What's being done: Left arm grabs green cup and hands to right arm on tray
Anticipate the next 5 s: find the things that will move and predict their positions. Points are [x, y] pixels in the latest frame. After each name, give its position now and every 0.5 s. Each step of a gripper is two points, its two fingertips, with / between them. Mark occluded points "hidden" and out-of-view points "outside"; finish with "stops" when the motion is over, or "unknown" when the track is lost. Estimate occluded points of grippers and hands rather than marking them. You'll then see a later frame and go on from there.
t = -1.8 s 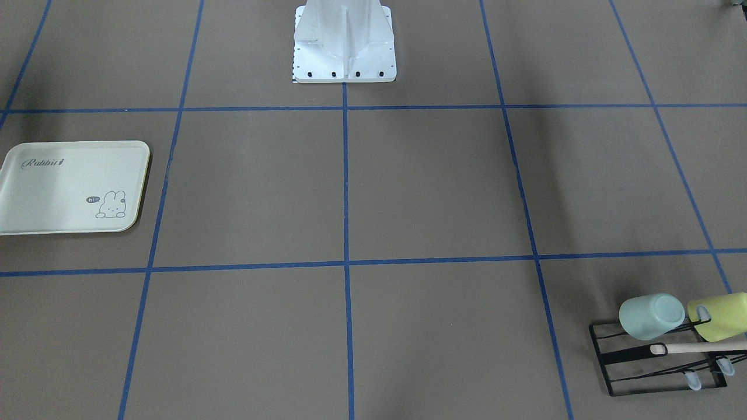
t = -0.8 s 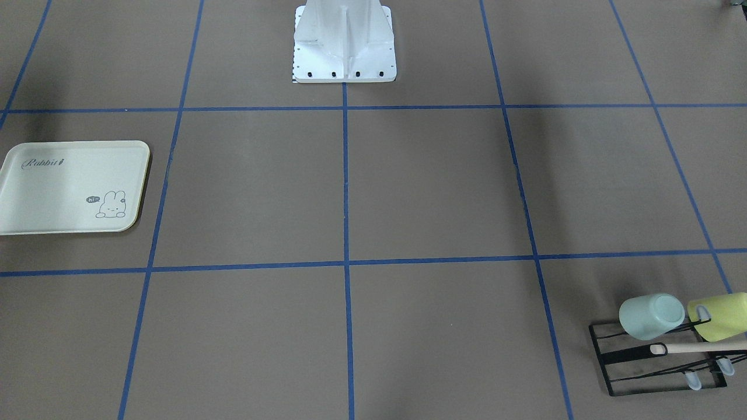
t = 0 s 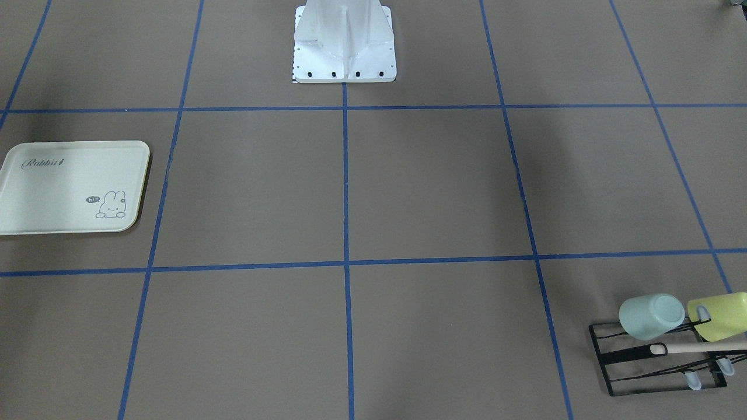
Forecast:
pale green cup: [651, 316] [651, 316] [651, 316] [651, 316] [651, 316] [651, 316] [651, 317] [651, 318] [651, 319] [667, 320] [693, 321]
robot's left gripper: outside outside [731, 284]/[677, 265] [697, 309]/[642, 293] [691, 324]/[637, 309] [685, 324]/[631, 308] [683, 321]/[631, 306] [680, 320]/[633, 306] [673, 321]/[636, 310] [681, 323]/[642, 311] [713, 326]/[670, 313]

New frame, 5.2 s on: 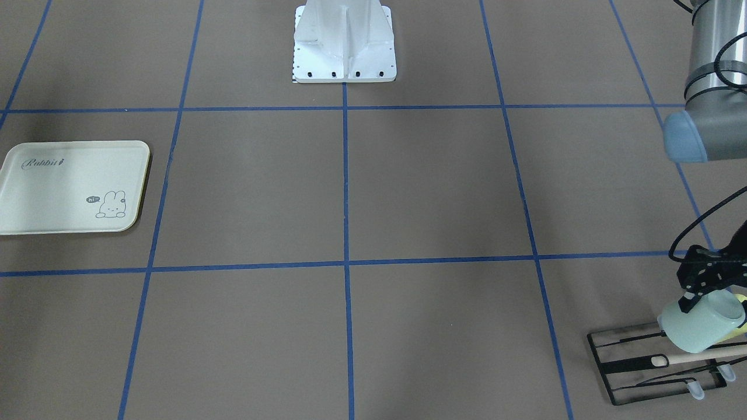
pale green cup: [702, 321] [684, 304] [618, 257] [521, 191] [446, 130] [408, 78] [370, 25] hidden hidden hidden hidden
robot's left gripper: [727, 323]/[682, 310] [725, 306]/[679, 295] [645, 272]/[608, 264] [541, 207]/[509, 194] [452, 121]/[422, 98] [418, 68]/[392, 35] [385, 22]/outside [372, 4]/outside outside outside outside
robot's right gripper: outside outside outside [34, 174]/outside [100, 129]/[70, 167] [160, 51]/[152, 113] outside/[219, 42] outside outside outside outside

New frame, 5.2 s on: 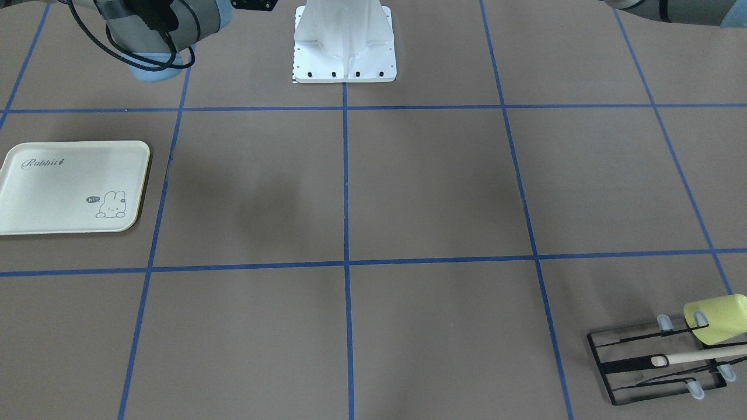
pale green cup: hidden hidden hidden hidden hidden hidden hidden hidden hidden [289, 7] [228, 78]
robot's left gripper: outside outside outside outside outside outside outside outside outside [373, 15]/outside [389, 45]/outside
robot's right gripper: outside outside outside outside outside outside outside outside outside outside [232, 68]/[232, 70]

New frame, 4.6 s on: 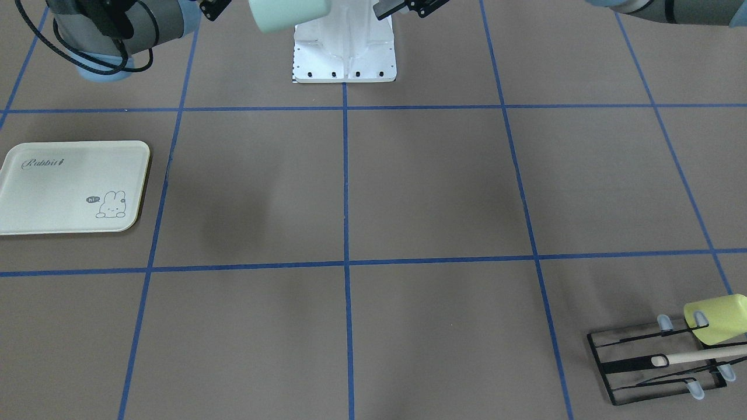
pale green cup: [289, 7] [211, 97] [144, 160] [99, 169] [54, 177] [22, 183] [30, 181] [38, 179] [45, 177] [49, 178] [52, 178]
robot's left gripper: [374, 17]/outside [398, 60]/[365, 12] [477, 132]/[440, 106] [615, 178]/[570, 165] outside/[714, 163] outside outside stops
robot's right gripper: outside [215, 87]/[215, 89] [138, 163]/[137, 164] [65, 197]/[63, 197] [37, 187]/[35, 187] [34, 171]/[32, 171] [46, 156]/[44, 156] [60, 160]/[58, 160] [73, 175]/[71, 175] [93, 179]/[65, 180] [55, 172]/[5, 177]

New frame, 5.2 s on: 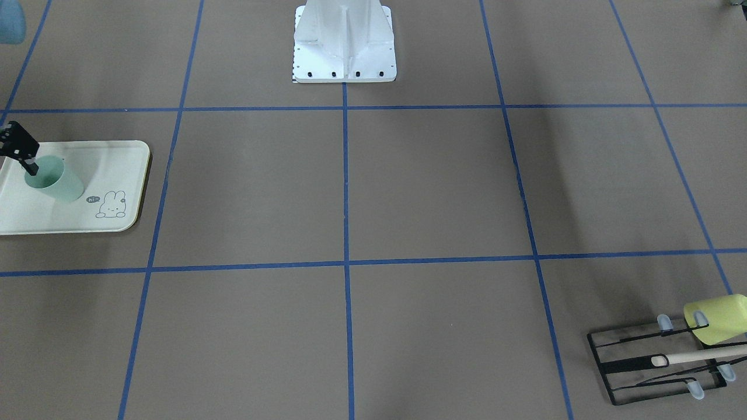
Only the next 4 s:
robot's right gripper: [26, 169]/outside outside outside stops

